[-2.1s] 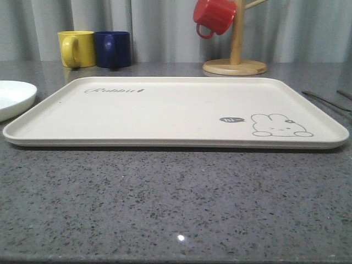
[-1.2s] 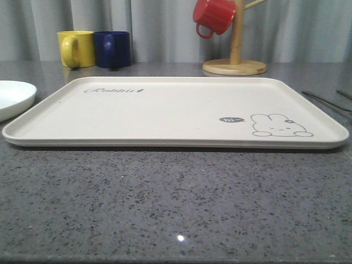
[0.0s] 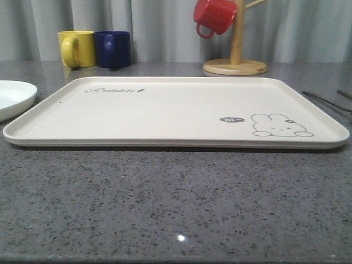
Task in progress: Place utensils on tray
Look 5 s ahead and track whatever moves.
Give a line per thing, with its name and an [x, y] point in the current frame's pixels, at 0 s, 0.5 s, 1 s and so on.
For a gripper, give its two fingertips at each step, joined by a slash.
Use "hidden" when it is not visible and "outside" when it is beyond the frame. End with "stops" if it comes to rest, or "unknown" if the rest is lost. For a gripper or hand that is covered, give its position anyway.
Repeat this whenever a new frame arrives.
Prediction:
white plate: [14, 100] [14, 100] [14, 100] [14, 100] [15, 99] [11, 85] [14, 45] [57, 39] [87, 61] [102, 79] [116, 97]
robot's left gripper: outside outside outside outside outside outside outside outside [70, 54]/[71, 54] [79, 78]/[79, 78] [74, 80]/[84, 77]

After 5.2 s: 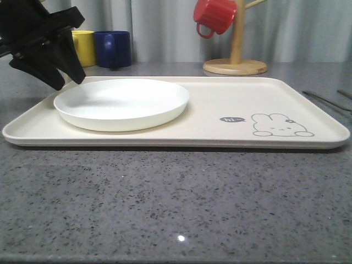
robot's left gripper: [72, 80]/[86, 77] [50, 18]/[67, 15] outside outside outside stops
robot's right gripper: outside outside outside outside outside outside outside outside outside [333, 70]/outside [328, 102]/outside

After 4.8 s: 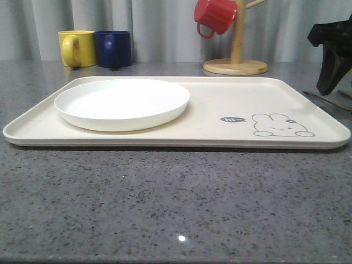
metal fork: [333, 104] [333, 104] [332, 102] [318, 65] [271, 71] [233, 102] [223, 110] [218, 113] stops
robot's right gripper: [329, 91]/outside [325, 106]/outside [339, 107]/[344, 107] [324, 46]/[328, 47] [247, 62]/[251, 62] [223, 86]/[227, 87] [218, 101]/[222, 102] [206, 97]/[228, 102] [213, 55]/[240, 61] [326, 48]/outside outside

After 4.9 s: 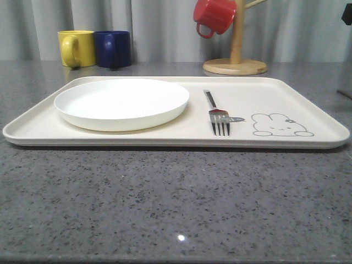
metal chopsticks: [345, 95] [345, 94] [346, 82] [319, 70] [272, 89] [253, 111] [246, 115] stops
robot's right gripper: outside outside outside [340, 52]/[349, 53] [251, 83]/[258, 85] [243, 103]/[249, 104] [235, 100]/[256, 104] [311, 60]/[337, 62] outside outside outside

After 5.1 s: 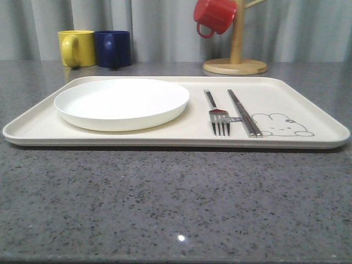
metal spoon: hidden [347, 34] [332, 48] [315, 67] [297, 86] [287, 100] [287, 106] [285, 112] [283, 117] stops
robot's right gripper: outside outside [326, 48]/[331, 48] [316, 50]/[320, 50] [286, 71]/[290, 72] [274, 89]/[278, 89] [273, 101]/[277, 101] [265, 101]/[289, 104] [294, 41]/[322, 43] outside outside

